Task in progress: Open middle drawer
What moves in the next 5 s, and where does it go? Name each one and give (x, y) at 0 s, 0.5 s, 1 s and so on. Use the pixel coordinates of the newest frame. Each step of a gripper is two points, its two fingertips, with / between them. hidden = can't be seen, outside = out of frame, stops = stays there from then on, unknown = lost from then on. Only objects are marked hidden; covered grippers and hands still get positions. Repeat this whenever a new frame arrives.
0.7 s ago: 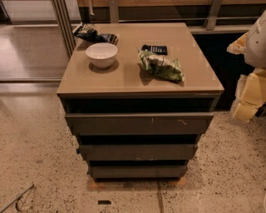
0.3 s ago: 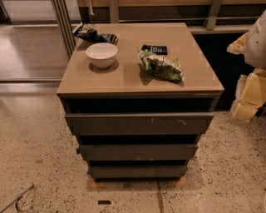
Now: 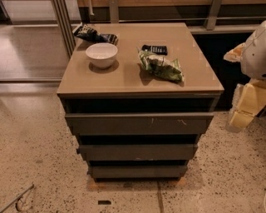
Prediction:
robot gripper: (224, 58)/(230, 129) (205, 87)/(207, 151) (193, 105)/(192, 164) (188, 114)/(186, 169) (184, 124)/(184, 177) (179, 135)/(180, 185) (177, 140)/(178, 189) (174, 146)/(176, 192) (170, 146)/(172, 191) (166, 144)/(168, 187) (163, 141)/(165, 183)

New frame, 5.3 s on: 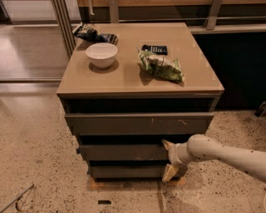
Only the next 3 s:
gray drawer: (138, 151) (138, 151) (138, 151) (138, 151) (138, 152) (138, 153) (138, 156)
robot gripper: (162, 140)/(163, 181) (159, 138)/(161, 177) (156, 136)/(158, 174) (156, 138)/(158, 176) (156, 140)/(158, 178) (156, 142)/(159, 181) (156, 146)/(160, 186)

